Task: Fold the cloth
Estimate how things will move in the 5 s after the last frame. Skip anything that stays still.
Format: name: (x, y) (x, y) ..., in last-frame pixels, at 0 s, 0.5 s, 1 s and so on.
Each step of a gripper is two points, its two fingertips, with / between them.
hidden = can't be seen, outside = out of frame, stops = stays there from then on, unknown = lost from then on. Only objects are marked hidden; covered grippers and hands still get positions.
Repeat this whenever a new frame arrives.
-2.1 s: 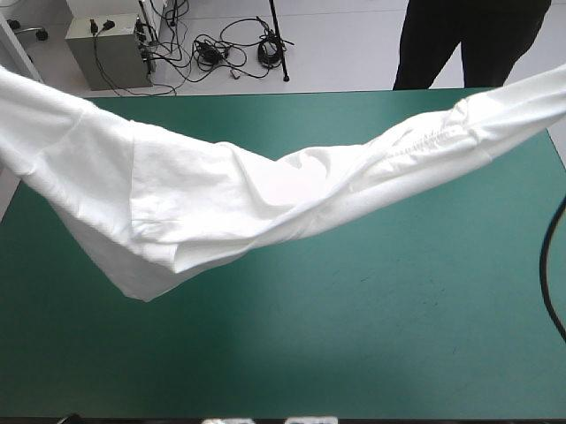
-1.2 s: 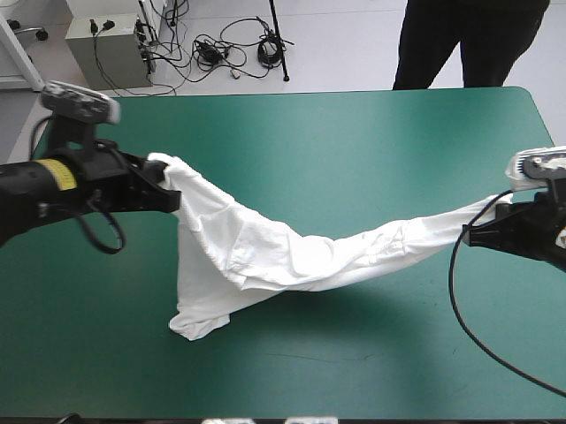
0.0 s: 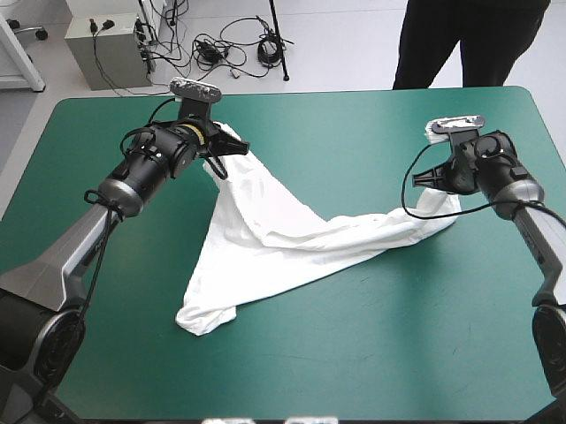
white T-shirt: (287, 241) (288, 243) (288, 243) (288, 243) (288, 243) (288, 243) (288, 243) (288, 243) (288, 243) (294, 216) (287, 211)
left gripper: (218, 146)/(222, 149) (200, 161)/(218, 174) (202, 187)/(217, 209) (188, 274)/(203, 295) (183, 280)/(206, 295) (190, 285)/(206, 294) (200, 291)/(205, 295) (201, 291)/(205, 295) (201, 291)/(205, 295) (191, 242)/(194, 247) (141, 190)/(144, 195)
right gripper: (443, 190)/(447, 187) (455, 169)/(478, 164) (482, 174)/(488, 150) (478, 223)/(482, 198) (485, 232)/(488, 206) (474, 228)/(484, 207) (463, 220)/(488, 217) (464, 216)/(491, 223) (466, 217)/(478, 221) (468, 152)/(472, 151) (495, 129)/(498, 126)

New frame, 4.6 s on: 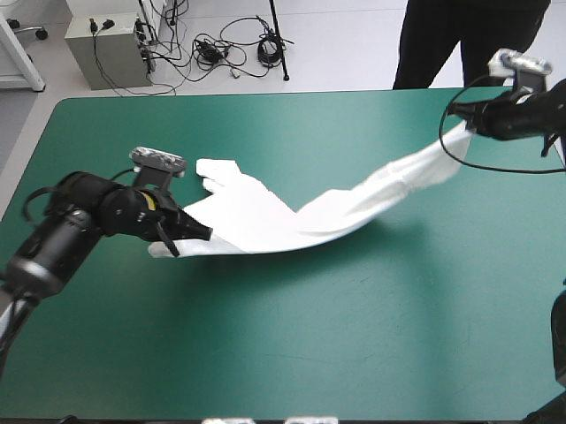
white T-shirt: (296, 206) (284, 214) (271, 221) (273, 227) (296, 229) (314, 231) stops
left gripper: (187, 223)/(190, 228) (123, 177)/(126, 182) (59, 131)/(62, 136) (56, 116)/(59, 121) (148, 152)/(152, 156) (220, 177)/(224, 182) (213, 162)/(219, 174) (162, 163)/(165, 185) (161, 189)/(172, 207) (179, 204)/(196, 218) (187, 212)/(208, 223)
right gripper: (469, 127)/(472, 125) (506, 129)/(508, 126) (543, 131)/(544, 128) (548, 136)/(548, 133) (500, 145)/(503, 144) (462, 150)/(469, 148) (457, 139)/(473, 129) (444, 175)/(455, 150) (456, 254)/(461, 224) (459, 293)/(458, 264) (449, 309)/(441, 281)

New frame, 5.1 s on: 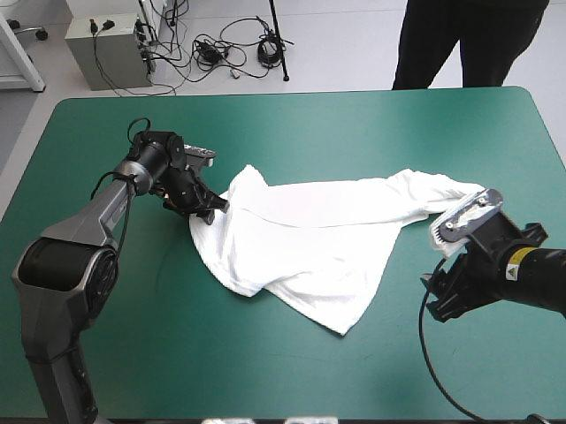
white T-shirt: (314, 234) (314, 234) (314, 234) (314, 234) (314, 234) (313, 210) (312, 186) (308, 168) (296, 181) (290, 196) (298, 114)
left gripper: (188, 213)/(210, 223) (193, 217)/(205, 223) (197, 220)/(202, 223) (197, 220)/(202, 223) (197, 219)/(201, 222) (167, 167)/(171, 170) (137, 114)/(140, 119) (114, 75)/(118, 80) outside outside outside
right gripper: (447, 311)/(439, 284) (397, 327)/(405, 313) (354, 343)/(375, 341) (340, 341)/(359, 344) (338, 330)/(343, 331) (399, 248)/(403, 247) (460, 166)/(464, 163) (505, 105)/(508, 100) outside outside outside

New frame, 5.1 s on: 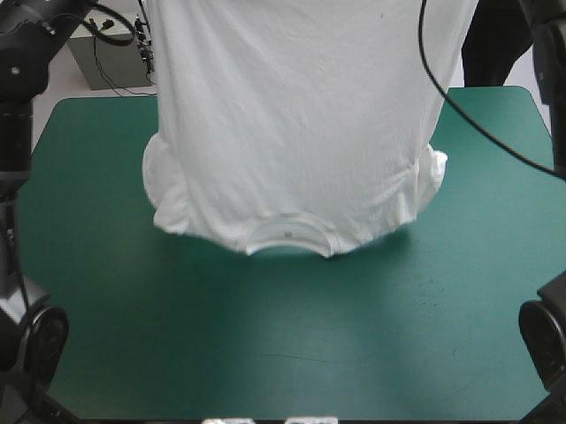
white T-shirt: (299, 102) (310, 26) (309, 100) (305, 159) (305, 201) (304, 232) (304, 246) stops
left gripper: outside outside (206, 83)/(209, 88) (200, 205)/(203, 208) (194, 283)/(198, 287) (184, 328)/(188, 332) (180, 347)/(184, 350) (171, 336)/(192, 346) (178, 217)/(196, 232) (182, 213)/(211, 223) (189, 217)/(209, 222)
right gripper: outside outside (430, 87)/(434, 83) (419, 203)/(423, 199) (425, 285)/(429, 282) (427, 332)/(431, 328) (427, 352)/(432, 349) (440, 320)/(447, 300) (445, 255)/(452, 233) (439, 235)/(451, 217) (421, 226)/(437, 217)

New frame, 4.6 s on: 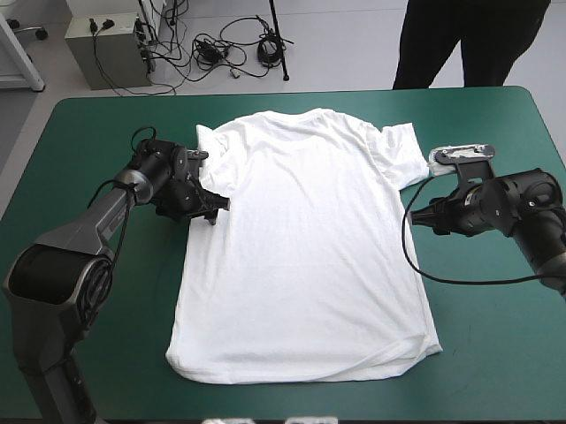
white T-shirt: (304, 247) (304, 247) (304, 247) (304, 247) (304, 247) (300, 237) (298, 223) (308, 200) (314, 191) (313, 145) (310, 143)
left gripper: (183, 216)/(213, 223) (190, 217)/(208, 222) (196, 218)/(204, 221) (198, 218)/(203, 221) (198, 218)/(203, 221) (189, 188)/(193, 191) (173, 154)/(176, 158) (139, 135)/(142, 139) (153, 117)/(157, 121) (189, 83)/(193, 88) (195, 122)/(199, 126)
right gripper: (438, 233)/(450, 216) (418, 225)/(435, 217) (399, 217)/(419, 218) (401, 214)/(411, 216) (402, 213)/(407, 215) (409, 185)/(413, 185) (426, 154)/(429, 151) (469, 136)/(472, 132) (464, 116)/(467, 112) (435, 92)/(439, 89) (429, 126)/(433, 123)

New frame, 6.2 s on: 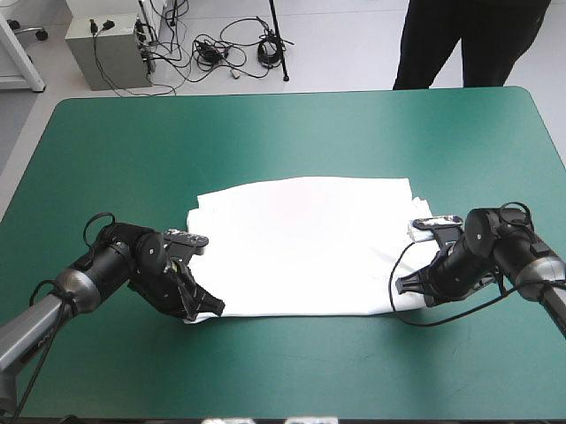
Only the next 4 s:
left gripper: (188, 317)/(193, 321) (187, 311)/(196, 315) (184, 285)/(207, 297) (181, 212)/(186, 238) (180, 204)/(184, 232) stops
right gripper: (427, 304)/(432, 303) (430, 310)/(438, 308) (445, 287)/(463, 278) (468, 243)/(489, 234) (451, 248)/(475, 245) (431, 255)/(457, 258) (415, 230)/(426, 232) (379, 241)/(384, 242) (360, 232)/(377, 229)

